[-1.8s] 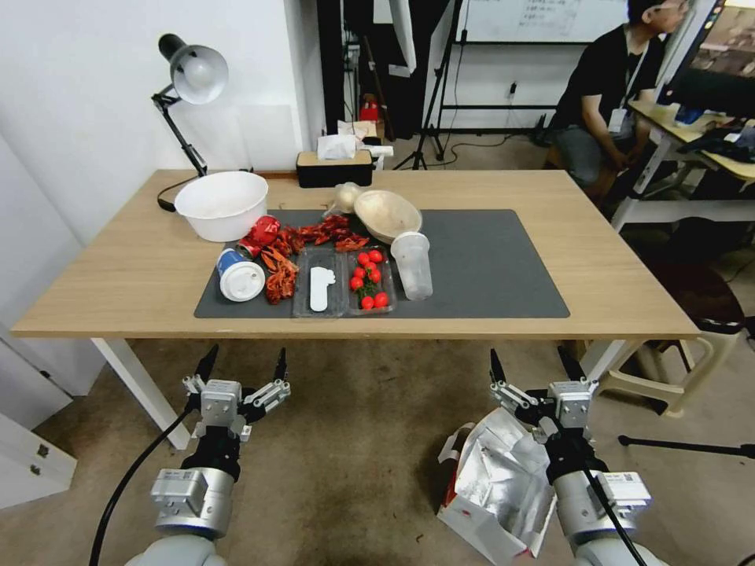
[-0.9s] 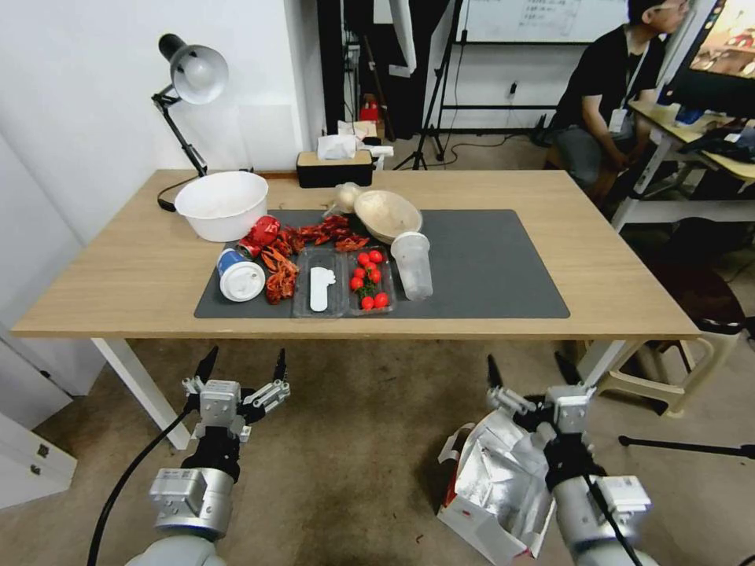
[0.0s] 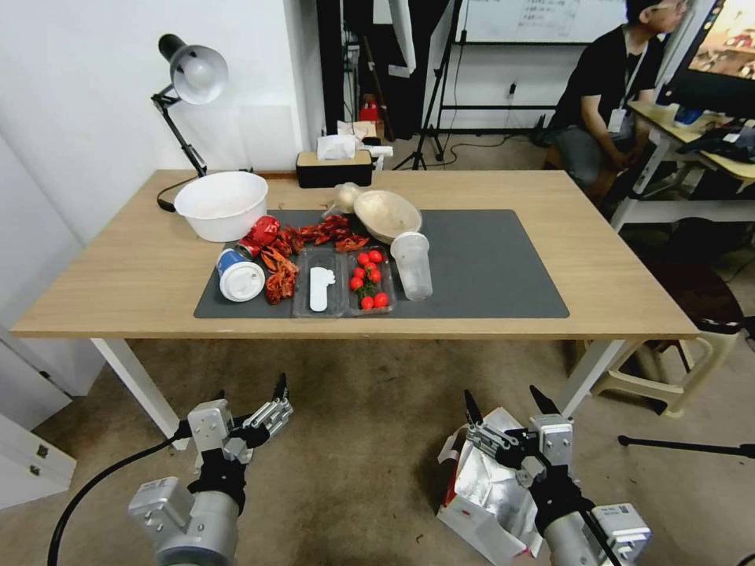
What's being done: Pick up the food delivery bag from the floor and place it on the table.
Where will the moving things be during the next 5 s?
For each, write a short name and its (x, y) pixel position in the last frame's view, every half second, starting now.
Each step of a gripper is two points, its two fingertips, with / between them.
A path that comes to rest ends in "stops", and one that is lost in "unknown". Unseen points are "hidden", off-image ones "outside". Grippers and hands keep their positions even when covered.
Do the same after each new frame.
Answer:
red and white food delivery bag: (498, 487) (501, 485) (504, 483) (507, 480) (511, 476) (514, 474) (517, 471) (520, 468) (523, 465) (526, 463) (529, 460)

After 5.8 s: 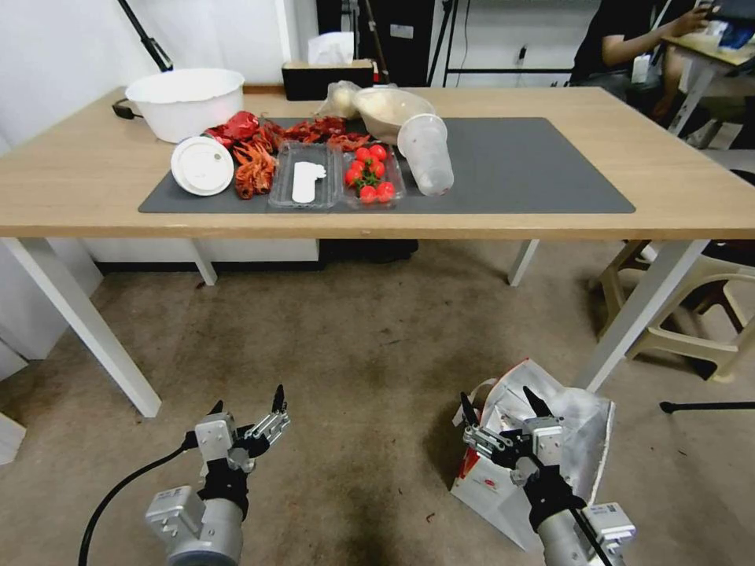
red and white food delivery bag: (533, 455) (537, 451) (540, 448) (543, 444) (546, 441) (549, 438) stops
robot's right gripper: (525, 389)/(465, 395) (526, 391)/(465, 396) (525, 393)/(465, 399) (523, 394)/(464, 401) (525, 394)/(465, 400) (525, 394)/(465, 400) (526, 395)/(466, 401) (589, 376)/(522, 378) (689, 386)/(617, 381) (681, 392)/(615, 387) (651, 406)/(597, 402)

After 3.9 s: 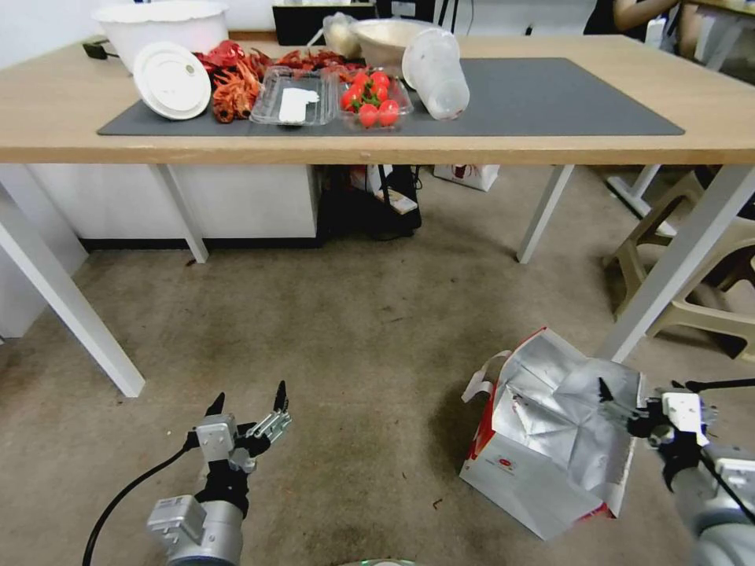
red and white food delivery bag: (552, 435) (552, 435) (552, 435) (555, 432) (558, 429) (558, 433) (527, 450) (513, 473) (526, 501) stops
robot's left gripper: (228, 394)/(285, 383) (229, 390)/(287, 379) (224, 395)/(282, 383) (222, 398)/(280, 385) (218, 398)/(276, 384) (216, 396)/(273, 381) (208, 397)/(264, 378) (205, 400)/(263, 379) (204, 399)/(262, 378) stops
robot's right gripper: (673, 383)/(601, 380) (687, 392)/(619, 386) (657, 404)/(597, 399) (638, 410)/(604, 408) (617, 400)/(616, 399) (574, 350)/(574, 350) (522, 348)/(522, 349) (527, 380)/(527, 380) (545, 404)/(545, 404) stops

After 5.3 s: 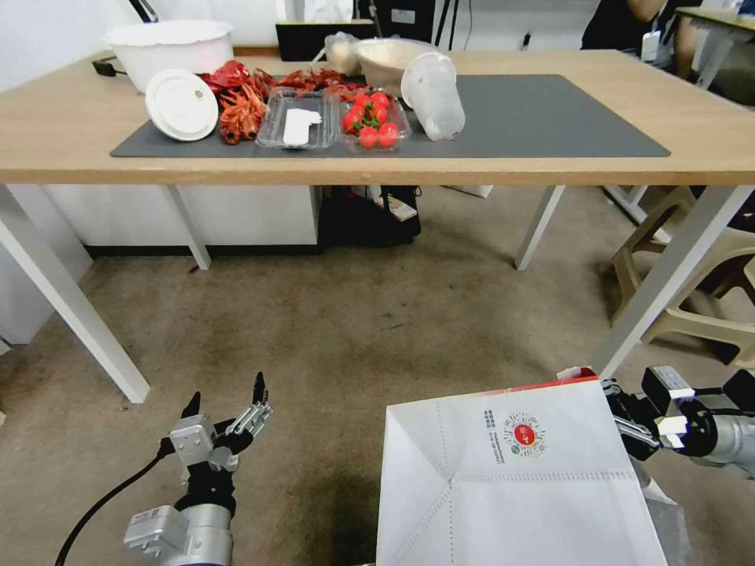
red and white food delivery bag: (523, 508) (519, 512) (521, 510) (522, 508) (519, 505) (516, 502) (514, 499) stops
robot's right gripper: (544, 408)/(544, 409) (541, 412)/(542, 412) (540, 412)/(541, 412) (543, 408)/(543, 409) (540, 408)/(540, 408) (538, 402)/(538, 402) (536, 399)/(537, 400) stops

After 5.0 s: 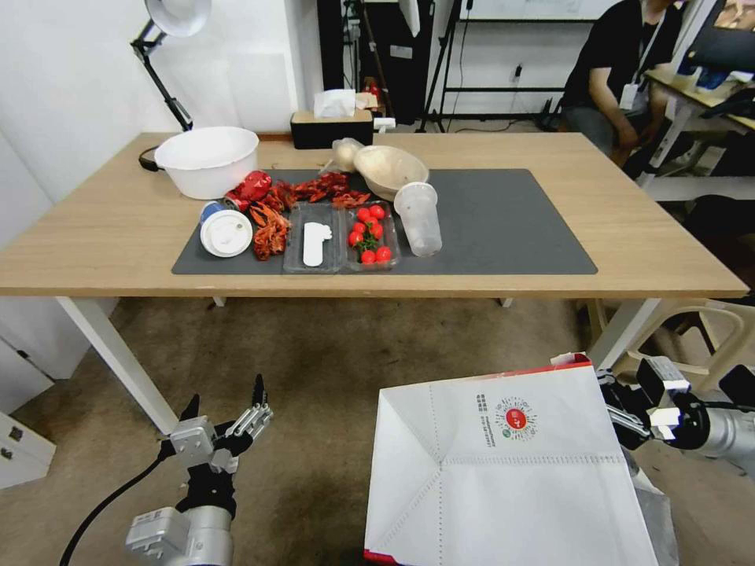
red and white food delivery bag: (514, 494) (514, 493) (513, 493) (513, 492) (512, 491) (511, 490) (511, 489) (512, 488) (540, 402) (567, 317) (593, 246)
robot's right gripper: (536, 394)/(536, 395) (535, 393)/(535, 394) (535, 393)/(535, 393) (535, 393)/(535, 393) (534, 392)/(535, 392) (534, 390)/(535, 391) (534, 390)/(534, 391) (535, 388)/(536, 388) (562, 328)/(562, 328) (644, 220)/(644, 220) (714, 95)/(714, 96)

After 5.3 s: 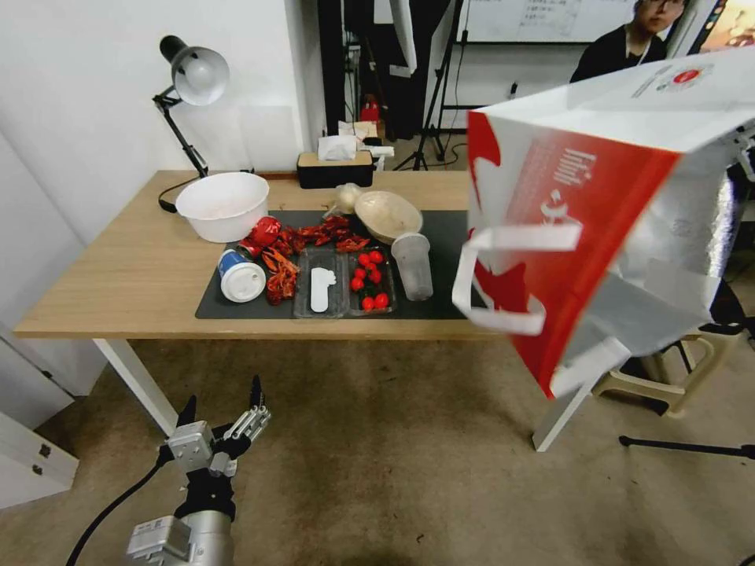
red and white food delivery bag: (608, 218) (621, 209) (628, 223) (625, 224) (610, 218) (598, 215) (579, 217) stops
robot's left gripper: (199, 396)/(259, 377) (197, 400)/(257, 380) (201, 399)/(262, 381) (198, 398)/(259, 379) (197, 398)/(258, 379) (197, 400)/(259, 381) (200, 400)/(261, 381) (200, 399)/(261, 380) (199, 398)/(260, 379) (199, 393)/(260, 374) (208, 377)/(269, 363)
robot's right gripper: (730, 83)/(730, 83) (733, 89)/(733, 89) (720, 127)/(720, 127) (713, 142)/(713, 142) (686, 159)/(686, 158) (673, 154)/(669, 151) (678, 144)/(655, 128) (687, 146)/(650, 125) (701, 128)/(655, 115) (659, 137)/(601, 146) (603, 227)/(545, 241)

